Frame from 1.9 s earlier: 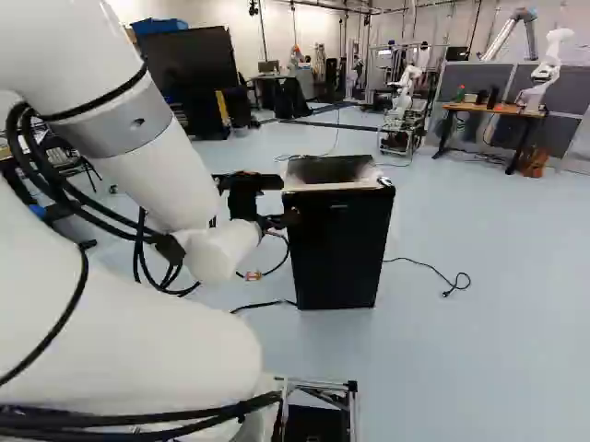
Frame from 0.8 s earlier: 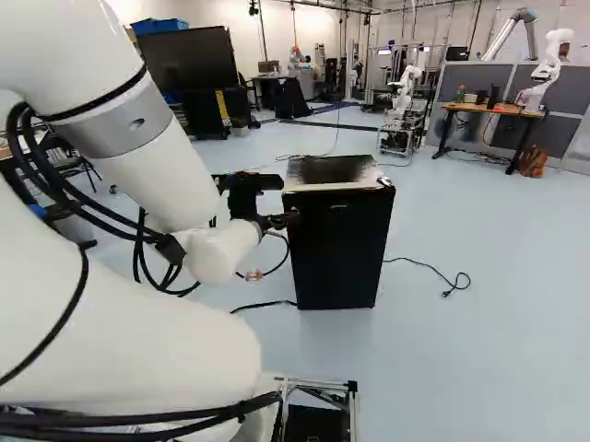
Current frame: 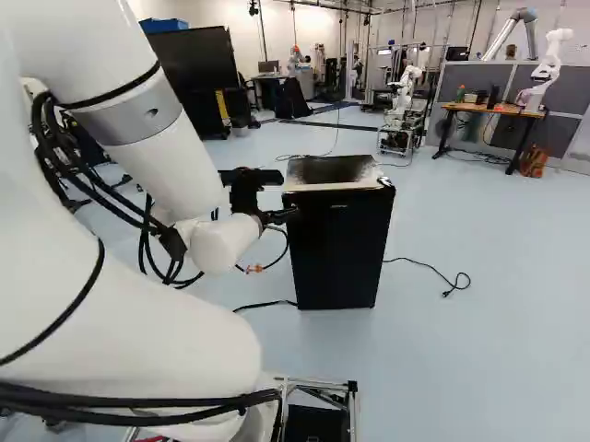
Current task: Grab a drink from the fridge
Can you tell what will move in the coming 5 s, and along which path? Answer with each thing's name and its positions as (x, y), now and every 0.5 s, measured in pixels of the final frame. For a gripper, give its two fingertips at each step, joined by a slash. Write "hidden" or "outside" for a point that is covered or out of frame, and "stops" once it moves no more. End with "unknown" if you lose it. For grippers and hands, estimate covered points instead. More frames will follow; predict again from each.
black gripper with orange fingertips: (251, 201)/(299, 211) (249, 198)/(293, 208) (248, 198)/(289, 209) (247, 199)/(286, 210) (248, 200)/(284, 210) (251, 201)/(283, 211) (255, 202)/(284, 214) (261, 198)/(285, 211) (267, 196)/(287, 212) (271, 194)/(290, 212) (276, 192)/(295, 210)

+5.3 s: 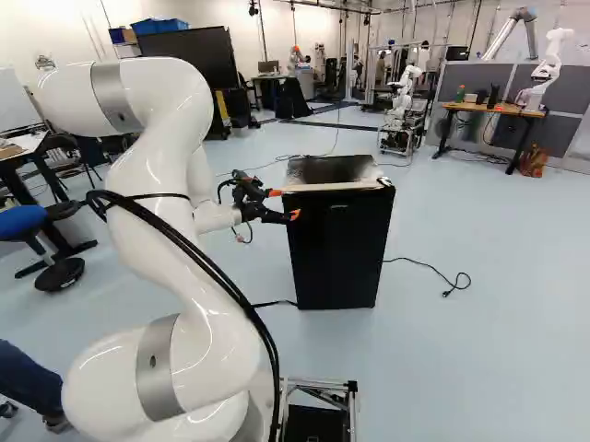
black mini fridge door: (337, 249) (339, 249) (339, 249) (339, 249) (339, 249) (338, 249) (339, 250) (340, 254) (341, 259) stops
black gripper with orange fingertips: (281, 192)/(300, 210) (285, 193)/(303, 210) (285, 194)/(304, 212) (284, 198)/(303, 216) (282, 200)/(302, 217) (281, 198)/(301, 216) (283, 197)/(301, 214) (286, 200)/(305, 218) (289, 204)/(308, 221) (289, 210)/(309, 229) (289, 218)/(310, 237)

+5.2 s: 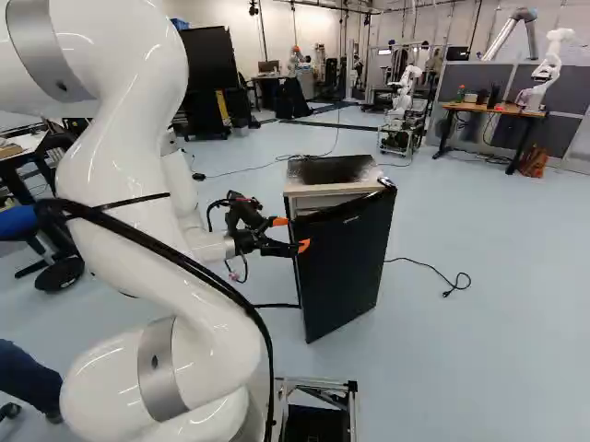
black mini fridge door: (343, 263) (342, 262) (342, 262) (342, 262) (342, 262) (343, 263) (346, 267) (351, 273) (357, 279) (360, 281) (364, 283)
black gripper with orange fingertips: (289, 221)/(310, 240) (284, 220)/(306, 238) (283, 218)/(303, 238) (285, 217)/(301, 239) (289, 219)/(302, 246) (293, 220)/(303, 252) (301, 227)/(305, 264) (314, 237)/(309, 279) (332, 246)/(317, 289) (343, 245)/(324, 288) (355, 245)/(332, 287)

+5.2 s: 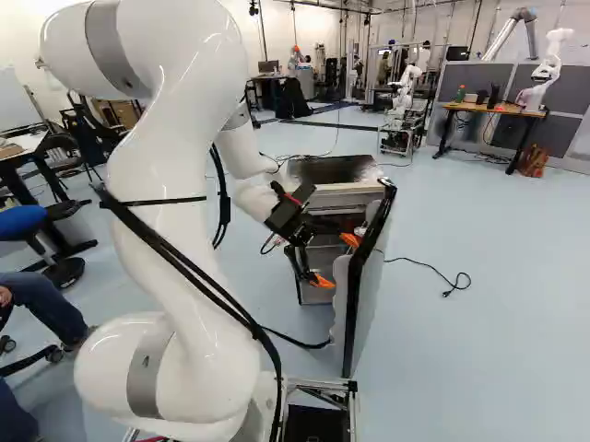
black mini fridge door: (365, 284) (377, 287) (390, 289) (406, 289) (420, 287) (427, 285) stops
black gripper with orange fingertips: (360, 245)/(335, 286) (380, 251)/(351, 290) (405, 258)/(371, 296) (435, 263)/(398, 300) (461, 260)/(424, 298) (468, 253)/(442, 293) (471, 245)/(456, 290) (466, 238)/(468, 284) (449, 231)/(471, 277) (428, 228)/(460, 269) (395, 224)/(433, 258)

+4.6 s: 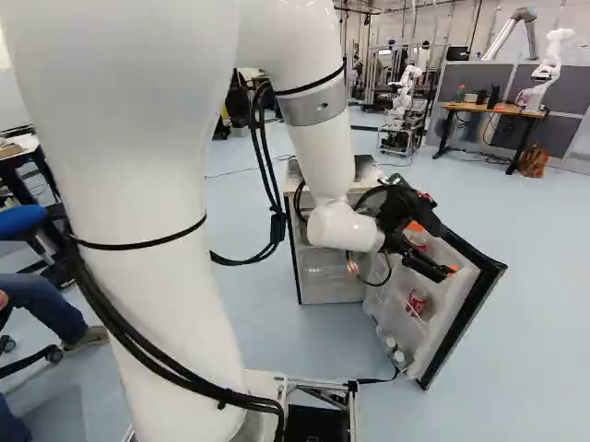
black gripper with orange fingertips: (423, 227)/(457, 268) (388, 223)/(427, 255) (353, 222)/(395, 245) (321, 225)/(368, 242) (310, 230)/(358, 244) (309, 236)/(357, 248) (307, 241)/(355, 252) (308, 240)/(354, 250) (309, 239)/(352, 249) (308, 241)/(348, 250) (307, 243)/(345, 252)

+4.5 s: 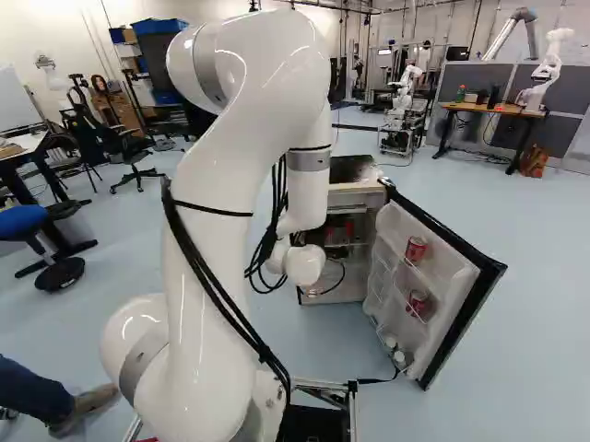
black gripper with orange fingertips: (308, 241)/(348, 250) (307, 243)/(345, 252) (307, 246)/(343, 254) (308, 249)/(343, 257) (312, 250)/(346, 258) (315, 248)/(349, 256) (318, 246)/(351, 253) (322, 247)/(354, 255) (326, 246)/(356, 254) (330, 243)/(358, 250) (332, 241)/(359, 246)

